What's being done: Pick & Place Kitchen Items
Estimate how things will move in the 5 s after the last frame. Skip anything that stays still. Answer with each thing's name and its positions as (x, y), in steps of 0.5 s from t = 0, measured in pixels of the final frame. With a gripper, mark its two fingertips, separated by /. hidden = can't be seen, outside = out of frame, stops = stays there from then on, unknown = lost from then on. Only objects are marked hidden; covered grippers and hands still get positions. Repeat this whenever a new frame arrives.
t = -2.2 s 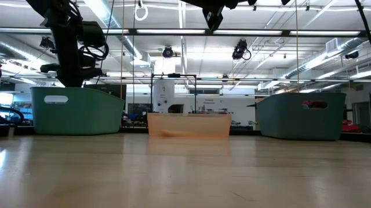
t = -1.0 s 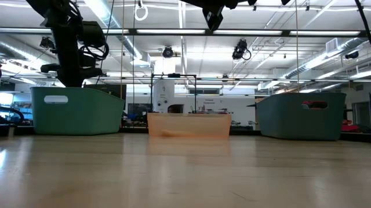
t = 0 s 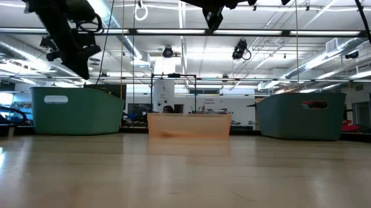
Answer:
robot's left gripper: (87, 80)/(87, 80) (96, 51)/(96, 51) (87, 31)/(87, 30) (81, 19)/(81, 19) (86, 5)/(85, 5) (89, 14)/(89, 14) (91, 21)/(91, 21) (92, 24)/(92, 24) (96, 37)/(95, 37) (96, 61)/(96, 61) (96, 61)/(96, 61)
robot's right gripper: outside outside outside outside outside/(255, 1) (275, 8)/(274, 9) (285, 17)/(284, 18) (289, 30)/(289, 32) (288, 49)/(288, 50) stops

